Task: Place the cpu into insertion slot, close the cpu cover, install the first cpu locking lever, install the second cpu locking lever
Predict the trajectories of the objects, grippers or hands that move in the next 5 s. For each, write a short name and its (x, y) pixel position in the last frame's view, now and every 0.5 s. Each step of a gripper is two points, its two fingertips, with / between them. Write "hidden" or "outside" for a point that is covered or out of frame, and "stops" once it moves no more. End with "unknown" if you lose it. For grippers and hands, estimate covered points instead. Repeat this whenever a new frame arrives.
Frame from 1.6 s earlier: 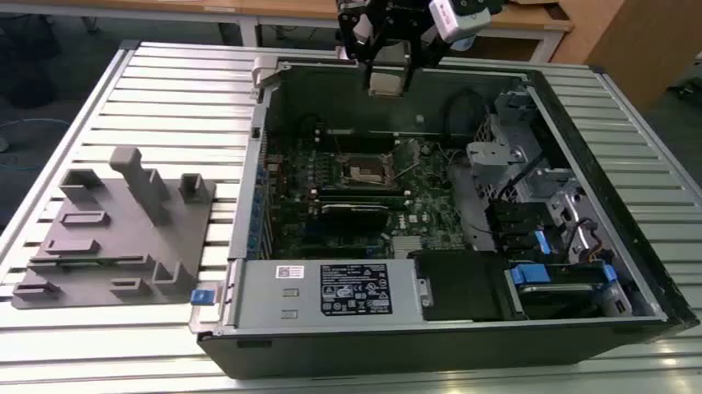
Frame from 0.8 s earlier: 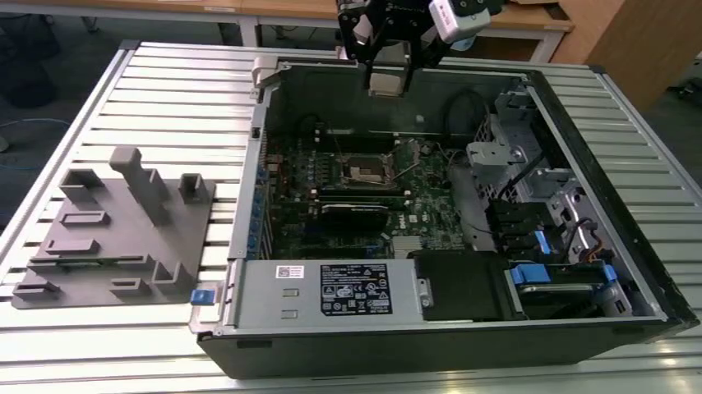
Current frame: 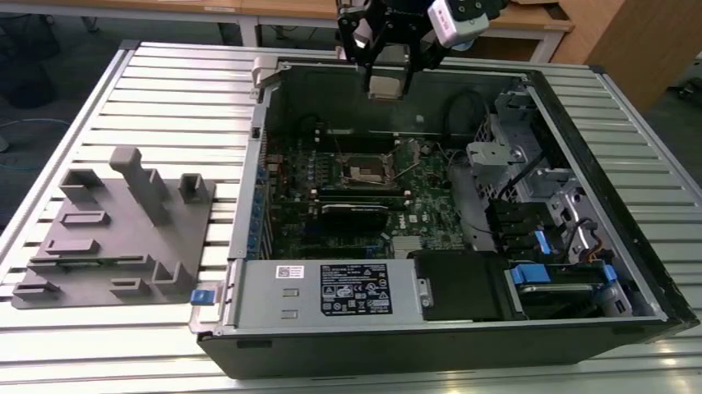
silver square CPU: (385, 88) (384, 88) (384, 89) (384, 91) (384, 91) (384, 92) (384, 94) (383, 96) (383, 99) stops
gripper: (400, 102)/(368, 101) (399, 103)/(368, 101) (399, 104)/(368, 102) (399, 105)/(368, 104) (399, 105)/(368, 104) (399, 105)/(368, 104) (399, 107)/(368, 106) (398, 111)/(367, 110) (397, 115)/(366, 113) stops

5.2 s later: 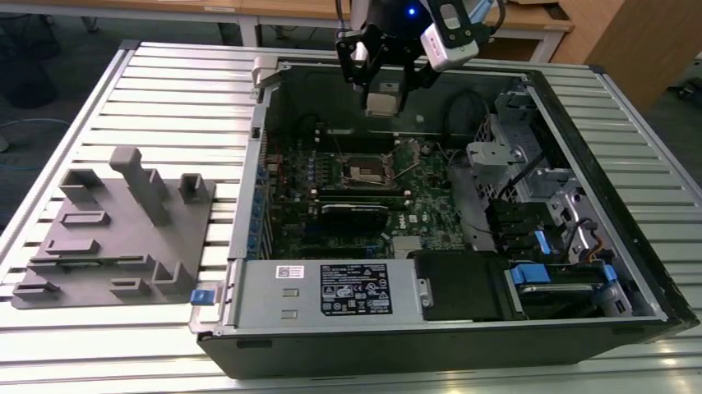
silver square CPU: (382, 104) (382, 105) (381, 107) (381, 111) (380, 112) (379, 114) (378, 116) (378, 119) (377, 123) (376, 128) (374, 133)
gripper: (396, 118)/(366, 116) (396, 118)/(366, 117) (396, 120)/(366, 119) (395, 124)/(365, 123) (394, 126)/(364, 125) (393, 127)/(364, 127) (393, 128)/(364, 127) (393, 129)/(364, 128) (392, 133)/(363, 133) (390, 138)/(362, 137) (389, 142)/(361, 141)

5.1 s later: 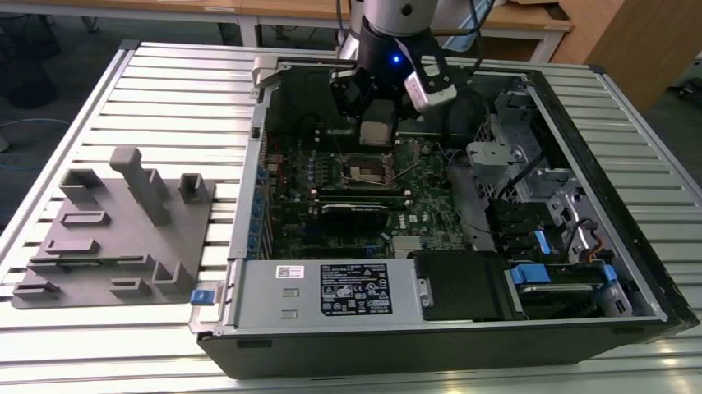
gripper: (389, 142)/(360, 142) (389, 143)/(360, 142) (389, 144)/(361, 143) (390, 146)/(362, 143) (390, 149)/(362, 143) (390, 151)/(363, 144) (390, 153)/(364, 144) (390, 155)/(365, 145) stops

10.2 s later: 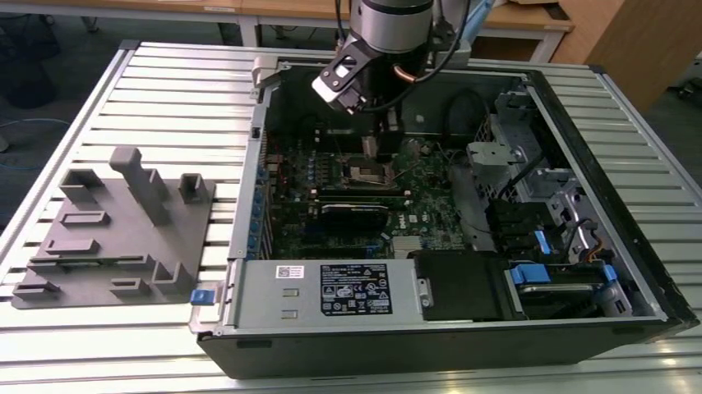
silver square CPU: (377, 146) (377, 146) (377, 148) (377, 151) (376, 154) (375, 157) (375, 159) (374, 160) stops
gripper: (384, 169)/(380, 148) (384, 169)/(381, 149) (386, 170)/(383, 150) (385, 173)/(382, 152) (384, 177)/(381, 156) (382, 178)/(380, 158) (381, 180)/(378, 159) (380, 181)/(377, 161) (380, 181)/(377, 161) stops

